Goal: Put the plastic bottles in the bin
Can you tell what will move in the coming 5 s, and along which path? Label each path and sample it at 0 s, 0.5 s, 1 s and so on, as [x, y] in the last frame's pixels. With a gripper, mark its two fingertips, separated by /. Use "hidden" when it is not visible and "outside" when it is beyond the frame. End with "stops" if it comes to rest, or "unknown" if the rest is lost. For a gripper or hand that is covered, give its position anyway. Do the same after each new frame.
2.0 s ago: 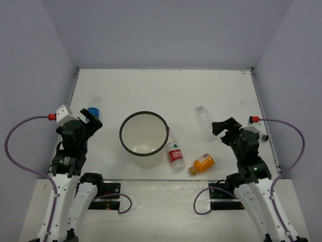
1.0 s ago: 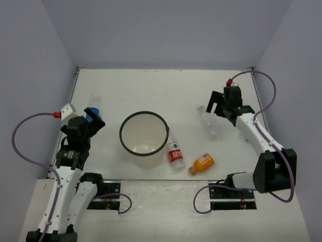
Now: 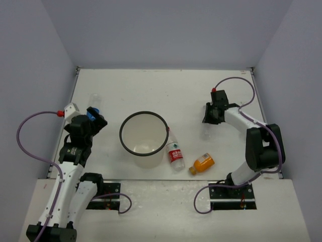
clear bottle with blue-white cap: [207, 123] [206, 106] [164, 105] [140, 118] [147, 133] [149, 141] [149, 142] [148, 143] [147, 145] [145, 146] [144, 146]
blue-label bottle: [94, 110] [94, 110] [94, 110] [94, 110] [94, 110] [94, 110] [94, 110] [94, 110] [94, 109] [92, 101] [103, 88]
robot's left gripper: [87, 127]/[102, 116] [86, 128]/[101, 117] [87, 128]/[102, 117] [88, 128]/[102, 117] [88, 129]/[103, 118] [90, 128]/[105, 118] [84, 110]/[102, 105] [83, 105]/[100, 103] [91, 110]/[100, 109] [87, 102]/[96, 99] [103, 82]/[113, 81]
robot's right gripper: [205, 122]/[208, 122] [204, 109]/[210, 109] [163, 111]/[165, 104] [141, 125]/[143, 119] [140, 129]/[146, 113] [148, 116]/[160, 105] [187, 114]/[202, 112] [190, 120]/[206, 119] [193, 119]/[210, 118] [195, 123]/[212, 124] [196, 127]/[213, 130]

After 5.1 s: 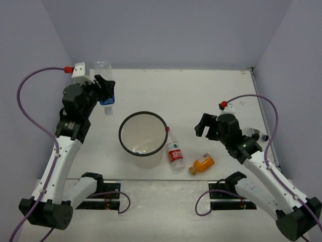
blue-label bottle: [105, 87] [117, 100] [133, 111] [158, 127] [150, 137] [141, 135] stops
red-label bottle: [174, 150] [174, 150] [174, 150] [174, 150] [174, 150] [174, 150] [174, 150] [174, 150] [176, 148] [185, 134] [193, 112]
robot's left gripper: [103, 82]/[113, 81] [114, 92]/[122, 97] [137, 105]/[142, 111] [147, 111]/[158, 122] [145, 107]/[157, 117] [122, 95]/[140, 94] [93, 113]/[109, 104] [93, 122]/[109, 113] [93, 124]/[109, 114] [93, 125]/[108, 115] [94, 126]/[109, 117]
robot's right gripper: [196, 127]/[213, 130] [196, 128]/[213, 131] [194, 128]/[210, 130] [194, 128]/[210, 130] [194, 129]/[210, 131] [185, 135]/[200, 133] [170, 145]/[185, 140] [164, 147]/[178, 143] [167, 146]/[174, 144] [177, 131]/[184, 130] [196, 105]/[202, 100]

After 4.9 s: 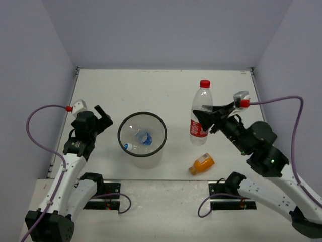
red-label bottle: [201, 113] [159, 106] [138, 120] [138, 128] [141, 139] [142, 146] stops
orange bottle: [202, 164] [202, 164] [202, 164] [202, 164] [202, 164] [202, 164] [202, 164] [202, 164] [202, 164] [202, 163] [201, 148]
robot's right gripper: [194, 109]/[201, 105] [154, 100]/[159, 93] [128, 122]/[132, 115] [129, 131]/[136, 119] [132, 130]/[142, 112] [148, 120]/[162, 106] [174, 114]/[189, 110] [196, 147]/[211, 153] [198, 162]/[214, 170] [194, 162]/[204, 168] [194, 153]/[204, 158]

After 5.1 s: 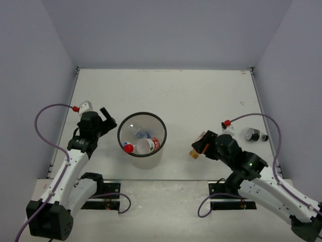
red-label bottle: [143, 146] [143, 146] [143, 146] [143, 146] [146, 149] [149, 151] stops
orange bottle: [201, 145] [186, 104] [153, 111] [138, 117] [146, 130] [152, 139] stops
robot's left gripper: [99, 128]/[114, 120] [99, 128]/[114, 120] [107, 119]/[121, 112] [111, 113]/[125, 107] [111, 113]/[126, 108] [113, 111]/[128, 106] [115, 109]/[130, 105] [114, 108]/[129, 105] [110, 106]/[126, 102] stops
robot's right gripper: [193, 144]/[203, 148] [176, 109]/[187, 104] [147, 119]/[158, 110] [133, 124]/[144, 115] [135, 124]/[152, 111] [138, 120]/[156, 107] [187, 91]/[207, 90] [214, 96]/[231, 105] [244, 105]/[255, 121] [264, 121]/[269, 139] [259, 127]/[264, 144]

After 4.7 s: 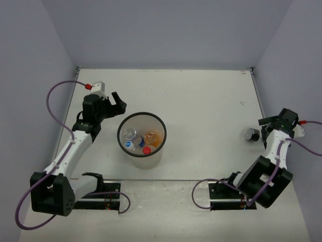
black-label bottle: [254, 135] [254, 135] [255, 135] [244, 119] [222, 91] [173, 97] [145, 120] [144, 132] stops
robot's left gripper: [110, 107]/[125, 104] [108, 107]/[124, 104] [108, 108]/[124, 104] [108, 108]/[124, 104] [108, 108]/[123, 104] [106, 108]/[122, 104] [104, 108]/[120, 104] [104, 108]/[120, 104] [104, 109]/[120, 105] [97, 112]/[113, 105] [96, 115]/[112, 108]
robot's right gripper: [261, 126]/[266, 144] [256, 129]/[261, 146] [255, 130]/[258, 143] [253, 125]/[255, 131] [223, 85]/[229, 87] [152, 87]/[159, 84] [138, 110]/[149, 106] [132, 111]/[153, 105] [164, 85]/[185, 85] [180, 97]/[198, 99] [175, 108]/[191, 110]

